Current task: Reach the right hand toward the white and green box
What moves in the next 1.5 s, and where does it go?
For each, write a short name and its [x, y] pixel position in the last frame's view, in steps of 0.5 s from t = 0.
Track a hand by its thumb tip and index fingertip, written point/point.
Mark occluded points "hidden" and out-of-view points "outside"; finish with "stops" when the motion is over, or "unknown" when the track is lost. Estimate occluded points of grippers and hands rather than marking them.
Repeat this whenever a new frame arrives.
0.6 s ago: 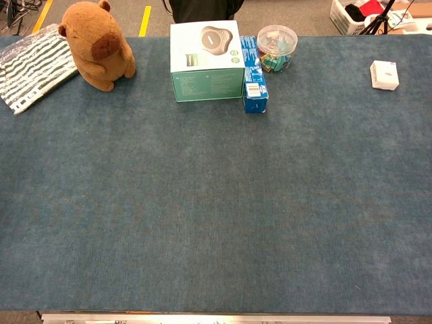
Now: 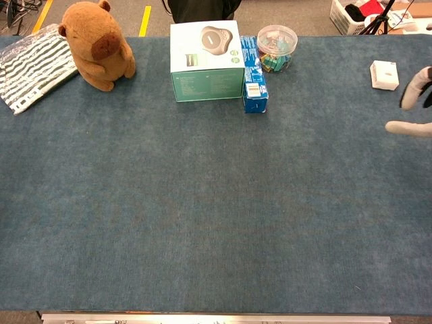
right robot hand: [388, 126]/[405, 107] [284, 83]/[317, 99] [242, 30]/[263, 100] [206, 32]/[232, 111]

